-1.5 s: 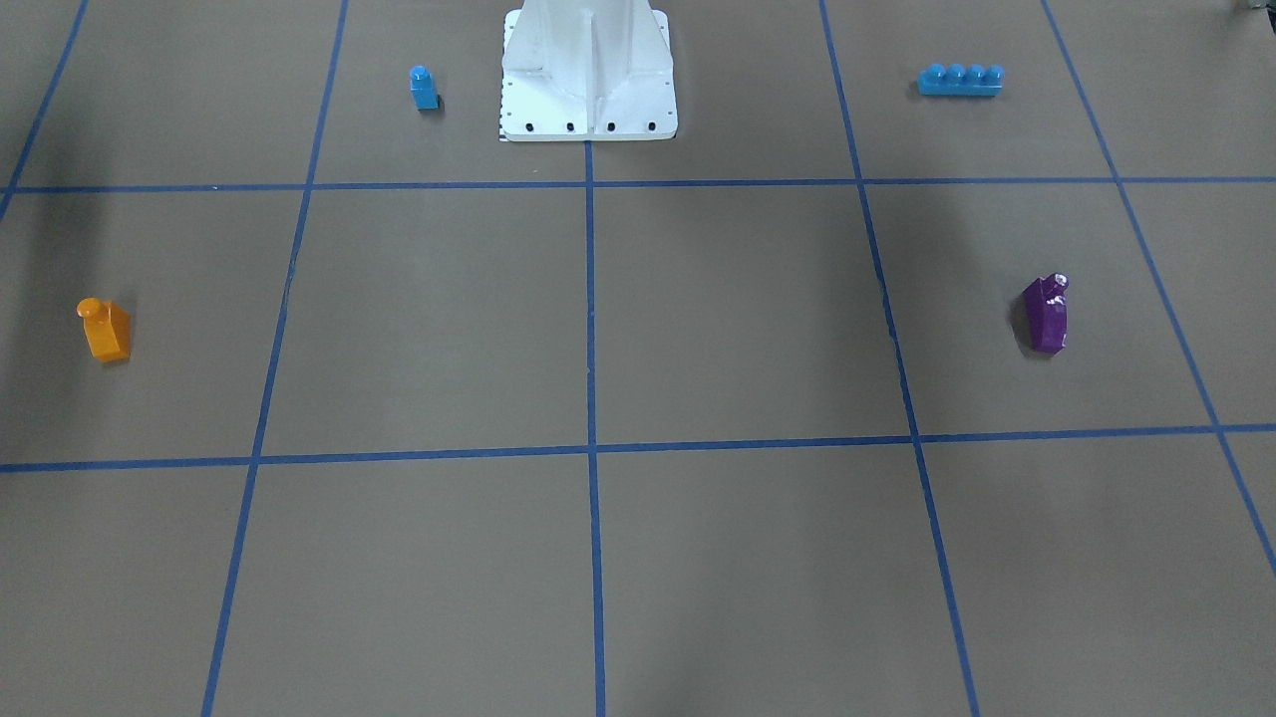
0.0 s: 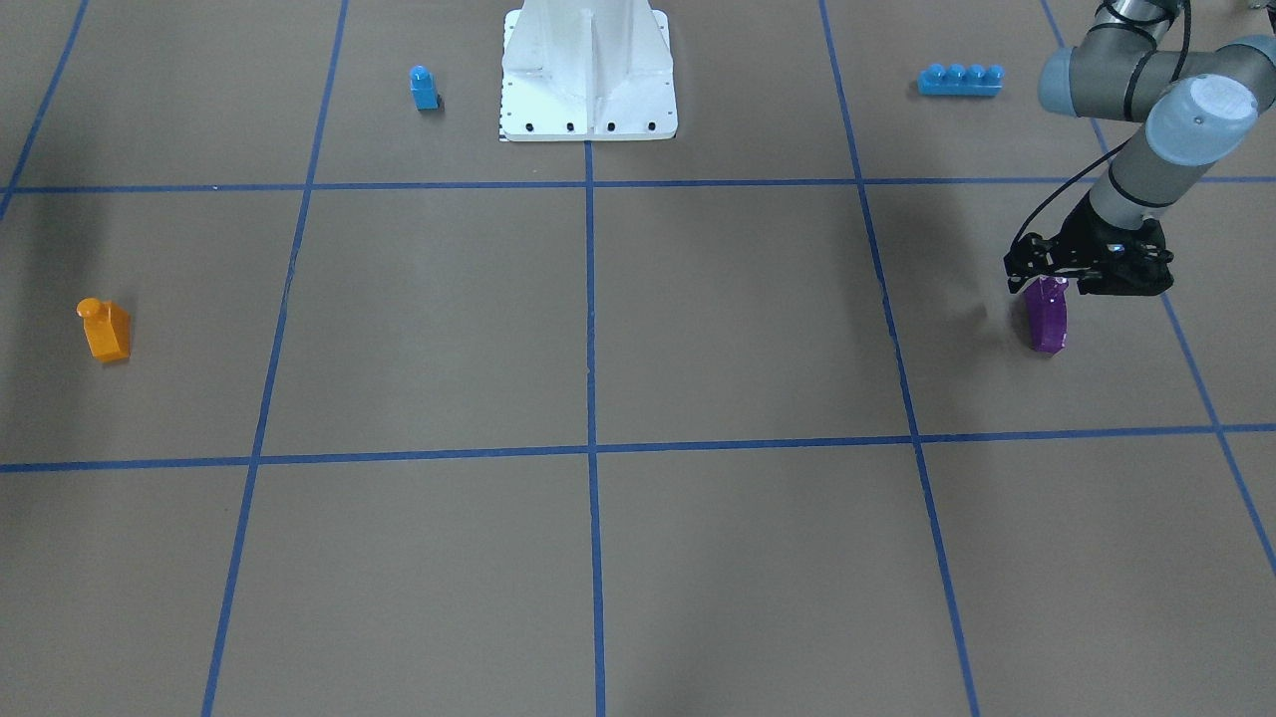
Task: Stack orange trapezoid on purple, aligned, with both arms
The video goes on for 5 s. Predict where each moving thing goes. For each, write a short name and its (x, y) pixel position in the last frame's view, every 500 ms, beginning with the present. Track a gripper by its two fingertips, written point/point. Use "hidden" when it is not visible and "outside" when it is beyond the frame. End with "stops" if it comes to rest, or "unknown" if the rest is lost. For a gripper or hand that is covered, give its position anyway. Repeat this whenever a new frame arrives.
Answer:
purple trapezoid block: (1047, 313) (1022, 304) (998, 296) (871, 320) (720, 350) (581, 379) (588, 388) (593, 391) stops
robot's left gripper: (1078, 292)/(1013, 290) (1056, 300)/(1023, 299) (1014, 281)/(989, 279) (858, 286)/(832, 279) (670, 306)/(645, 293) (607, 371)/(585, 358) (613, 381)/(592, 367) (620, 383)/(597, 369) (629, 391)/(575, 358) (669, 384)/(596, 341) (739, 327)/(658, 287)

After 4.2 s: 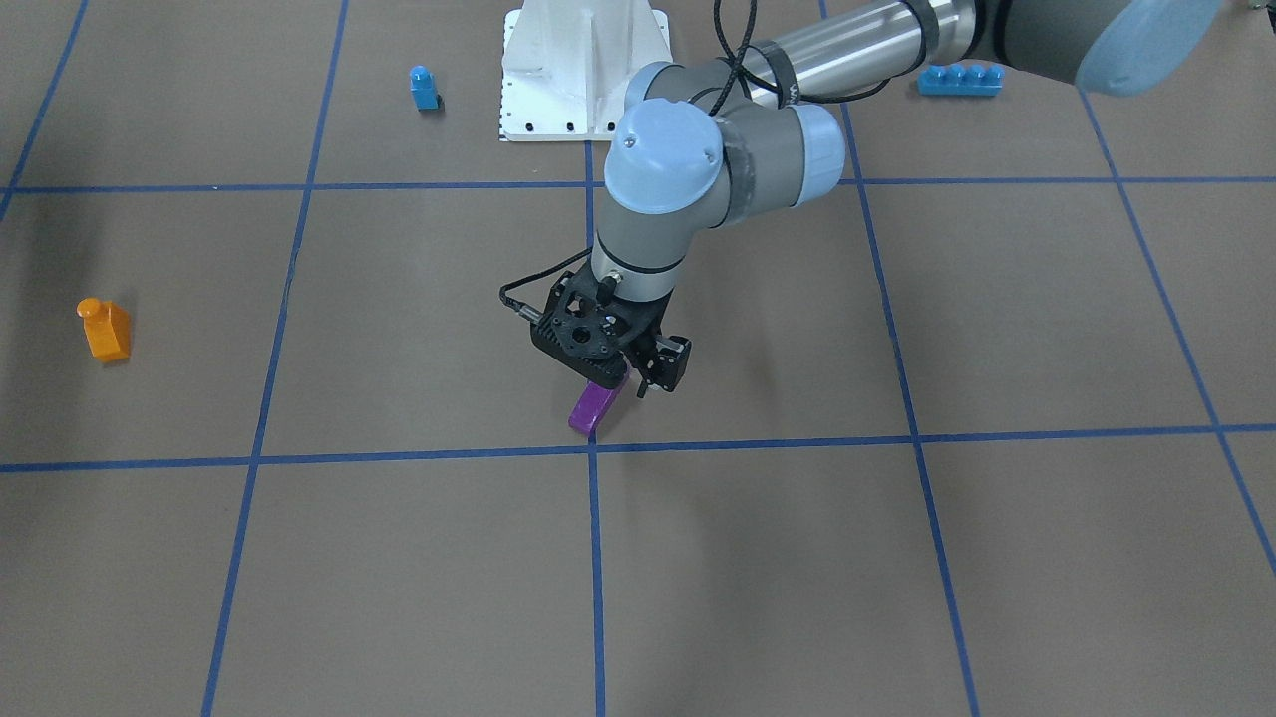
orange trapezoid block: (104, 331) (104, 331) (104, 331) (104, 331) (104, 331) (104, 331) (104, 331) (108, 338) (113, 345) (165, 363) (304, 369)
robot's left gripper: (640, 394)/(573, 353) (706, 352)/(627, 311) (755, 318)/(672, 280) (763, 318)/(681, 281) (762, 318)/(680, 280) (763, 319)/(681, 281) (764, 319)/(683, 282) (764, 318)/(683, 281) (791, 322)/(709, 287) (870, 332)/(788, 300) (957, 344)/(873, 314)
robot's right gripper: outside outside (26, 280)/outside (110, 298)/(35, 311) (137, 315)/(64, 328) (152, 327)/(79, 342) (147, 325)/(83, 339) (137, 331)/(106, 337) (133, 334)/(107, 341) (172, 365)/(143, 370) (369, 368)/(339, 366)

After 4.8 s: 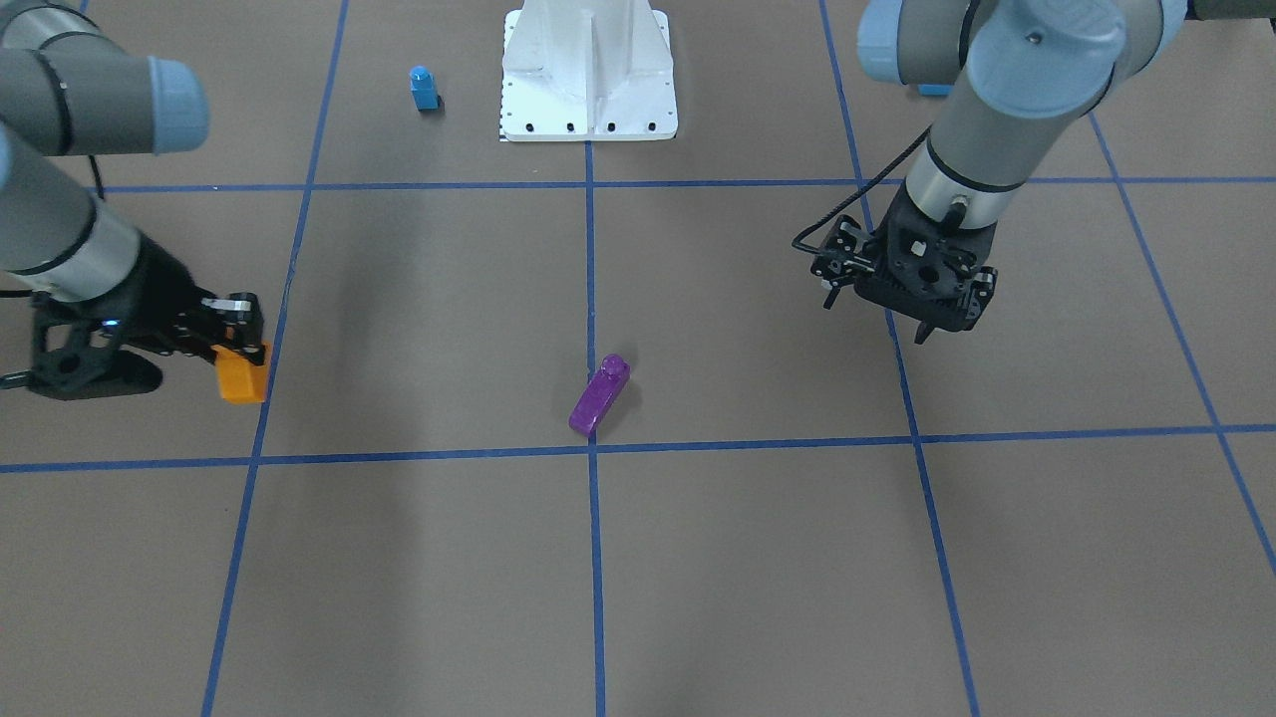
orange trapezoid block: (241, 370) (391, 368) (541, 366) (610, 363) (610, 361) (609, 359) (600, 364) (607, 359) stops
robot's left gripper: (916, 339)/(833, 307) (1032, 352)/(945, 324) (1129, 346)/(1040, 320) (1146, 342)/(1058, 316) (1144, 344)/(1056, 318) stops
robot's right gripper: (270, 368)/(239, 371) (496, 371)/(467, 364) (617, 371)/(590, 358) (629, 369)/(608, 352) stops

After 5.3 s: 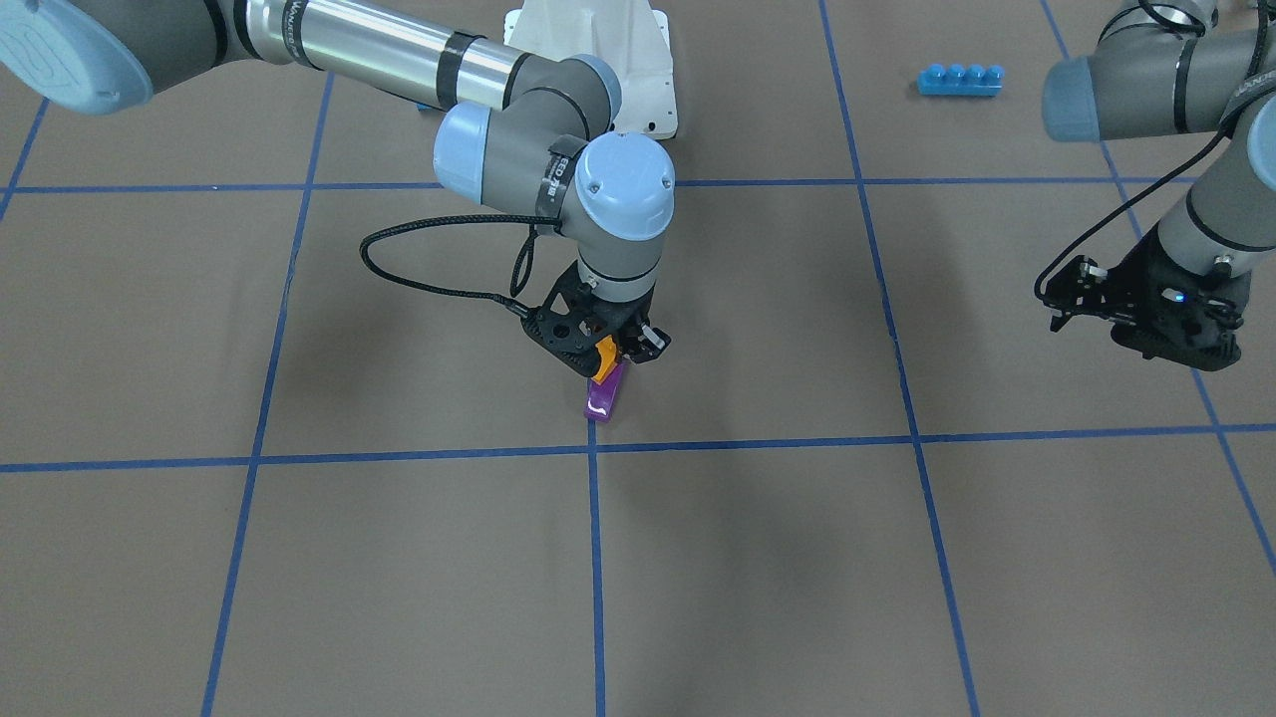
robot's left gripper: (1144, 353)/(1057, 327) (1143, 353)/(1057, 327) (1144, 353)/(1058, 328) (1143, 354)/(1058, 329) (1144, 354)/(1058, 330) (1144, 355)/(1058, 330) (1192, 361)/(1101, 335) outside/(1224, 295) outside outside outside
robot's right gripper: (625, 364)/(604, 348) (624, 365)/(603, 350) (624, 366)/(602, 352) (625, 366)/(603, 352) (637, 364)/(599, 342) (649, 369)/(583, 335) (497, 396)/(417, 376) (100, 395)/(11, 395) outside outside outside

